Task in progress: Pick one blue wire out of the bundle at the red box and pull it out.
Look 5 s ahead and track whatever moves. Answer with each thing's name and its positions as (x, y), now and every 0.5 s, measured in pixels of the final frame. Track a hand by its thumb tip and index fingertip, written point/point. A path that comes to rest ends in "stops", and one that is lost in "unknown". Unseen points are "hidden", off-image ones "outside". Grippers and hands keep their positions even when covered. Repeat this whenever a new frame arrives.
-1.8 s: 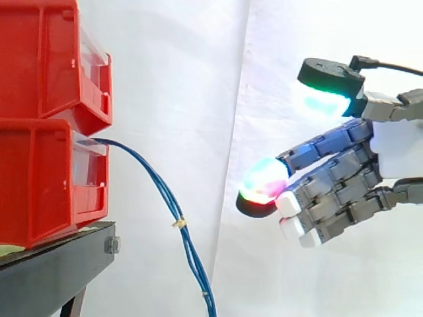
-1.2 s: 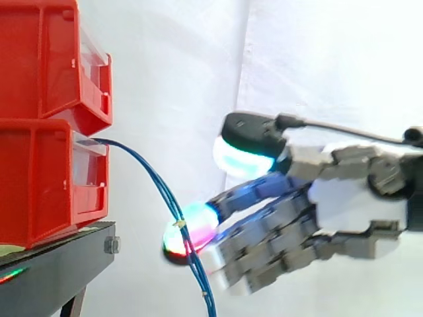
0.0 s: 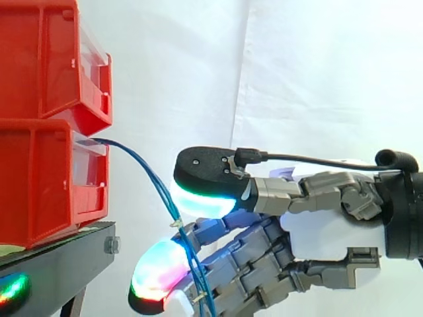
blue wire with tape marker: (176, 211) (175, 211) (174, 211) (174, 211) (173, 211) (173, 211) (180, 211) (188, 209) (215, 190) (253, 176) (275, 170)
blue wire: (172, 211) (171, 211) (170, 211) (170, 211) (170, 211) (170, 211) (177, 211) (185, 210) (212, 192) (249, 177) (270, 170)
blue wire: (177, 211) (177, 211) (176, 211) (176, 211) (175, 211) (174, 211) (181, 211) (188, 210) (213, 191) (251, 176) (274, 168)
robot hand with glowing fingertips: (186, 203)/(149, 263) (180, 190)/(145, 236) (174, 176)/(140, 210) (175, 181)/(141, 206) (186, 211)/(149, 232) (187, 223)/(150, 237) (186, 227)/(157, 236) (182, 214)/(160, 223) (211, 189)/(188, 202) (282, 212)/(247, 211) (318, 210)/(287, 217)

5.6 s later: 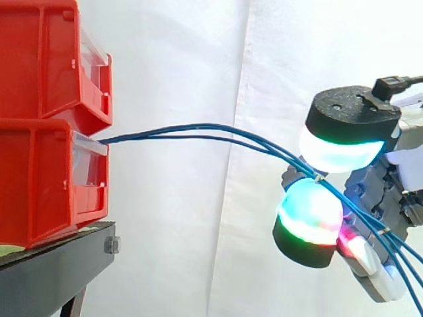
blue wire with tape marker: (291, 158) (280, 140) (270, 126) (266, 124) (264, 118) (261, 105) (259, 101) (260, 96) (261, 96) (261, 98) (262, 101)
blue wire: (286, 159) (279, 145) (270, 138) (266, 139) (264, 133) (261, 118) (261, 112) (262, 102) (262, 99) (260, 96) (258, 93)
blue wire: (290, 157) (280, 140) (270, 129) (266, 129) (264, 121) (261, 106) (261, 103) (262, 99) (262, 100) stops
robot hand with glowing fingertips: (324, 161)/(311, 203) (346, 175)/(320, 190) (363, 164)/(333, 181) (354, 139)/(341, 179) (374, 147)/(345, 167) (389, 124)/(354, 146) (388, 122)/(362, 142) (413, 125)/(374, 139) (417, 112)/(385, 139) (420, 105)/(393, 135) (422, 97)/(402, 132)

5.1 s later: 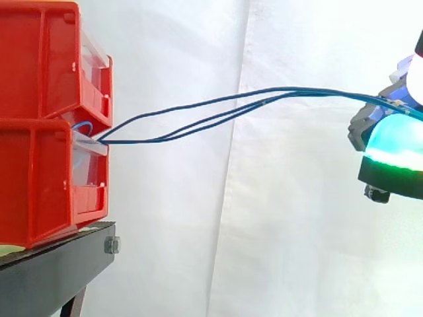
blue wire with tape marker: (262, 101) (262, 97) (260, 98) (259, 80) (259, 79) (259, 82) (259, 83) (259, 79) (257, 59) (255, 47) (257, 56)
blue wire: (258, 92) (256, 85) (256, 85) (188, 189) (164, 210) (152, 209) (144, 209) (146, 209) (147, 210) stops
blue wire: (263, 103) (263, 99) (263, 104) (261, 88) (261, 85) (261, 86) (260, 85) (260, 83) (261, 67) (261, 58) (260, 64)
robot hand with glowing fingertips: (422, 96)/(403, 131) (422, 90)/(406, 120) (422, 93)/(410, 124) (409, 96)/(381, 113) (410, 95)/(378, 109) (416, 93)/(382, 107) (418, 86)/(387, 103) (405, 90)/(380, 107) (370, 87)/(350, 102) (352, 78)/(337, 95) (360, 81)/(343, 96)

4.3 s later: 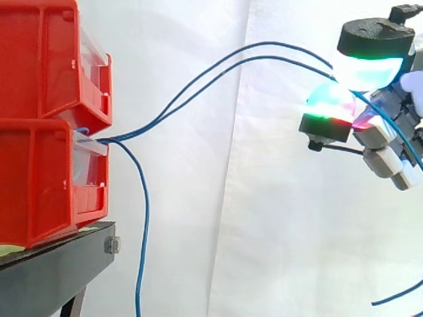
blue wire with tape marker: (255, 45) (255, 50) (259, 65) (260, 70) (260, 75) (262, 76) (263, 83) (262, 89) (260, 93) (260, 88) (260, 83)
blue wire: (261, 57) (260, 59) (261, 71) (220, 139) (179, 208) (174, 209) (173, 209) (175, 209) (175, 209) (172, 209) (171, 209)
robot hand with glowing fingertips: (351, 80)/(334, 96) (354, 76)/(340, 94) (369, 89)/(348, 98) (363, 88)/(348, 101) (358, 87)/(349, 104) (355, 81)/(348, 107) (353, 83)/(347, 108) (354, 88)/(347, 108) (359, 90)/(348, 107) (364, 82)/(352, 100) (363, 78)/(350, 96)

